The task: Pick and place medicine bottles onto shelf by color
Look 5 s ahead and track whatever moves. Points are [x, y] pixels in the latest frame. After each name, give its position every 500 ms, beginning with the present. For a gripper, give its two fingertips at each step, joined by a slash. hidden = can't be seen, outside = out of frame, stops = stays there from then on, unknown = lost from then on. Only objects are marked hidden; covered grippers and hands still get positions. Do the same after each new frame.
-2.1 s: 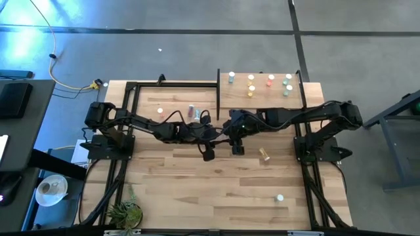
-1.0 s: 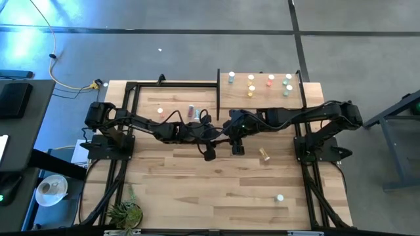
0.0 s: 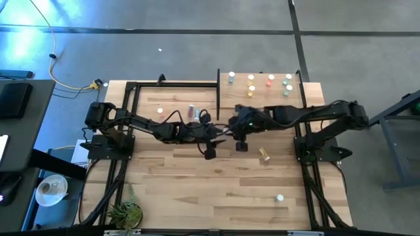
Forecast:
red bottle with white cap: [227, 132] [244, 116] [262, 100] [269, 93] [270, 91] stops
robot's left gripper: [225, 132]/[226, 140] [222, 118]/[224, 127] [216, 96]/[219, 104] [215, 93]/[218, 101] stops
robot's right gripper: [225, 133]/[225, 129] [244, 106]/[245, 102] [264, 93]/[268, 90] [266, 91]/[270, 89] [271, 88]/[275, 87] stops

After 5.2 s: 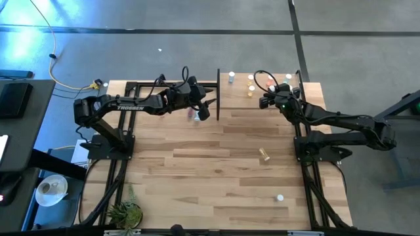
robot's left gripper: [213, 91]/[216, 98] [213, 91]/[216, 98] [211, 90]/[214, 97] [200, 94]/[203, 102] [198, 118]/[200, 126] [189, 114]/[194, 120] [186, 111]/[192, 115] [187, 109]/[193, 112] [188, 111]/[194, 114] stops
robot's right gripper: [268, 89]/[273, 88] [267, 89]/[274, 88] [268, 89]/[275, 87] [257, 104]/[262, 99] [252, 125]/[255, 119] [250, 130]/[254, 124] stops

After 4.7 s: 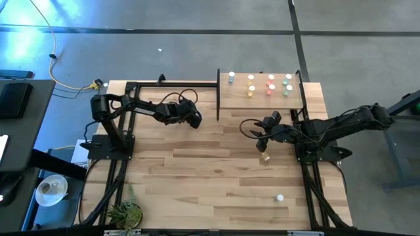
purple bottle with white cap: hidden hidden hidden [201, 100] [208, 106] [217, 114] [226, 123] [225, 120] [224, 118] stops
robot's left gripper: [187, 112]/[192, 115] [188, 113]/[191, 115] [188, 110]/[191, 112] [196, 101]/[198, 104] [209, 107]/[211, 110] [221, 117]/[221, 122] [225, 123]/[225, 128] [225, 121]/[225, 125] [225, 118]/[225, 123] [226, 117]/[226, 122] [226, 115]/[226, 119]
robot's right gripper: [250, 130]/[253, 124] [249, 130]/[253, 124] [249, 130]/[252, 124] [244, 125]/[247, 118] [240, 118]/[242, 111] [239, 108]/[241, 101] [229, 106]/[231, 99] [229, 114]/[230, 107] [230, 116]/[230, 109] [227, 116]/[227, 108] [226, 115]/[226, 107]

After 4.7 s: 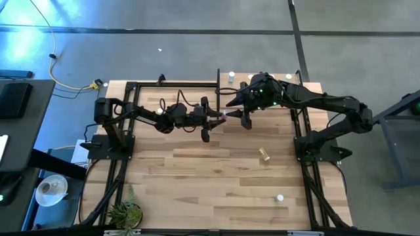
purple bottle with white cap: [224, 115] [224, 115] [224, 115] [224, 113] [224, 112] [224, 112] [226, 106] [228, 101] [234, 86] [238, 80] [234, 84]
robot's left gripper: [226, 115]/[226, 120] [226, 115]/[226, 119] [226, 114]/[226, 119] [226, 113]/[226, 118] [227, 112]/[227, 116] [227, 112]/[227, 116] [227, 111]/[227, 115] [226, 106]/[228, 115] [224, 102]/[226, 111] [221, 99]/[224, 108] [209, 97]/[212, 105]
robot's right gripper: [226, 115]/[226, 108] [226, 114]/[226, 107] [227, 115]/[227, 108] [226, 115]/[226, 108] [225, 114]/[225, 107] [225, 112]/[225, 108] [225, 112]/[225, 108] [226, 107]/[227, 103] [233, 84]/[234, 80] [239, 81]/[241, 78] [231, 84]/[233, 82]

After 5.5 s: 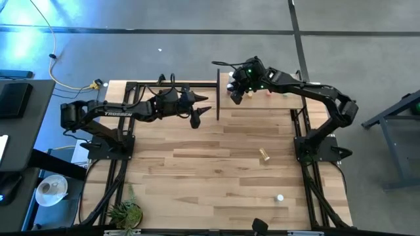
yellow bottle with white cap: [251, 91] [251, 92] [254, 94] [259, 96] [264, 98] stops
robot's right gripper: [228, 89]/[230, 86] [232, 90]/[233, 87] [231, 90]/[232, 88] [232, 92]/[234, 89] [231, 90]/[235, 85] [242, 88]/[245, 83] [256, 100]/[259, 95] [270, 100]/[275, 95] [268, 107]/[273, 103] [266, 106]/[269, 103] [268, 101]/[268, 101]

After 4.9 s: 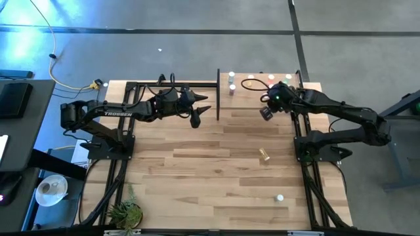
robot's right gripper: [268, 102]/[268, 102] [265, 102]/[265, 102] [260, 100]/[260, 100] [262, 100]/[263, 100] [258, 93]/[262, 90] [256, 93]/[261, 89] [255, 95]/[260, 90] [257, 94]/[260, 92] [254, 86]/[256, 83] [251, 87]/[254, 85] [251, 91]/[254, 88]

